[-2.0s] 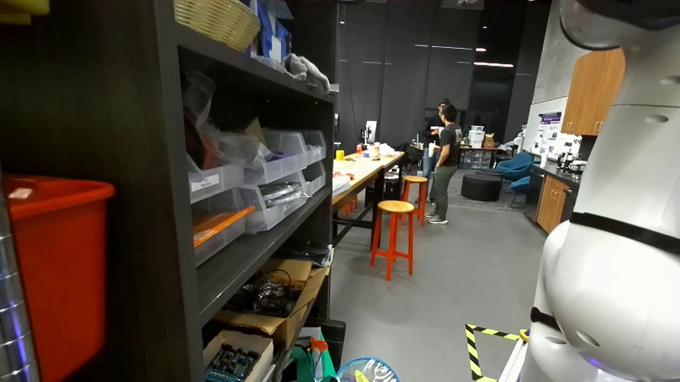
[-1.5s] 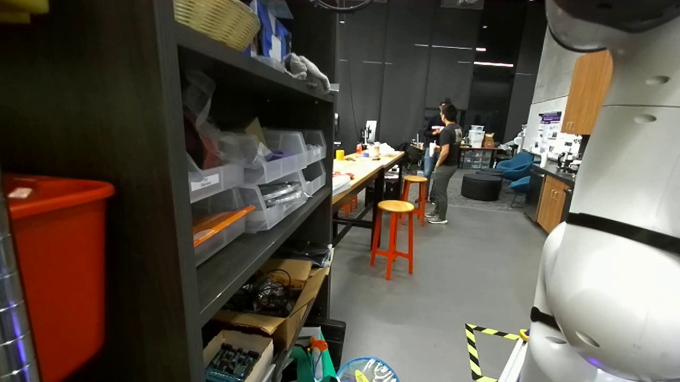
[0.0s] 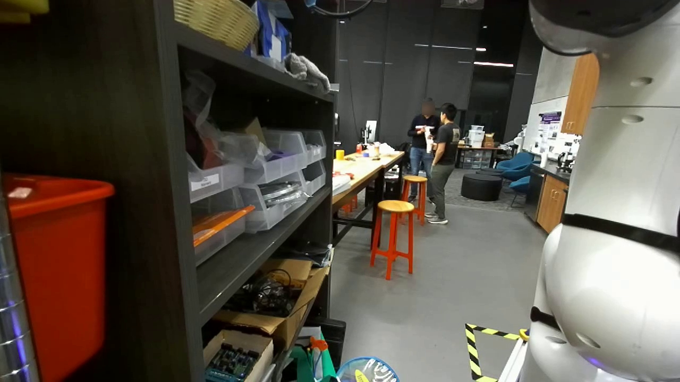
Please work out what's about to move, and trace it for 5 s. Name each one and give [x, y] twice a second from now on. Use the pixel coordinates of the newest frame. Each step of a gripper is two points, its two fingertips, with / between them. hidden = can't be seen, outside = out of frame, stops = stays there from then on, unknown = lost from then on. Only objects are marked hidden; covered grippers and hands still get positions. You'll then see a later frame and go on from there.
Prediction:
gripper: [224, 23]/[214, 7] [219, 20]/[214, 12] [218, 18]/[215, 13] [218, 16]/[216, 12] [218, 4]/[216, 1] outside outside outside outside outside outside

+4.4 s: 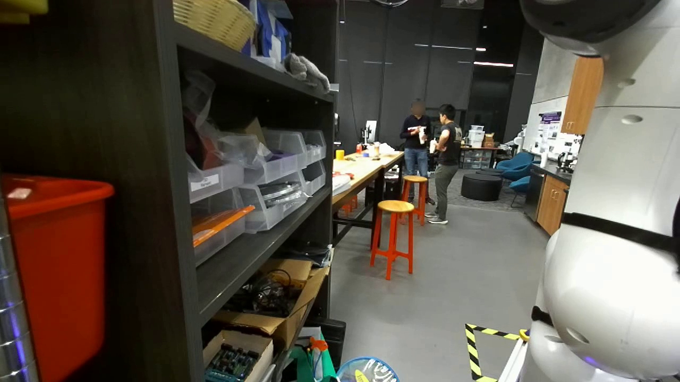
gripper: outside outside outside outside outside [310, 18]/[302, 3] [308, 44]/[300, 30] [307, 51]/[297, 40] [309, 54]/[298, 45] [307, 54]/[296, 45] [304, 56]/[292, 47]

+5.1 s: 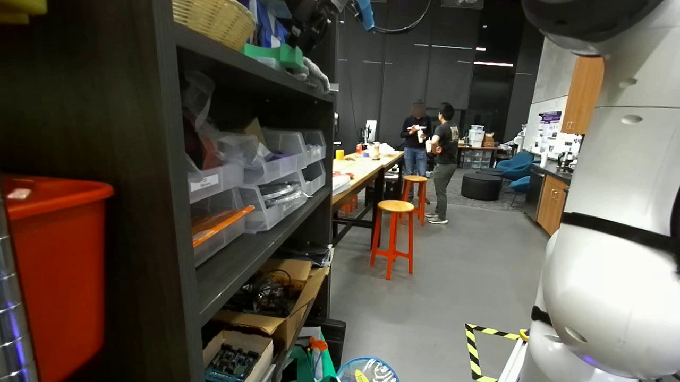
green block: [275, 56] [275, 56] [275, 56] [275, 55] [280, 35] [284, 15] [287, 2] hidden hidden hidden hidden
gripper: [303, 56]/[291, 48] [302, 58]/[290, 49] [299, 60]/[289, 53] [300, 59]/[289, 52] [306, 40]/[296, 32] [313, 20]/[304, 11] [312, 1]/outside outside outside outside outside

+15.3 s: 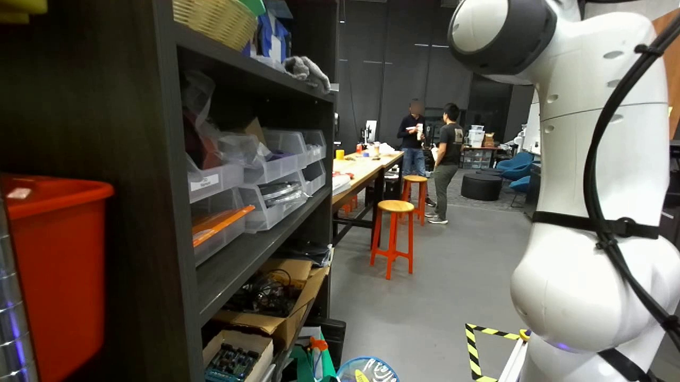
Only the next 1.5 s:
gripper: outside outside [395, 9]/outside [394, 9]/outside

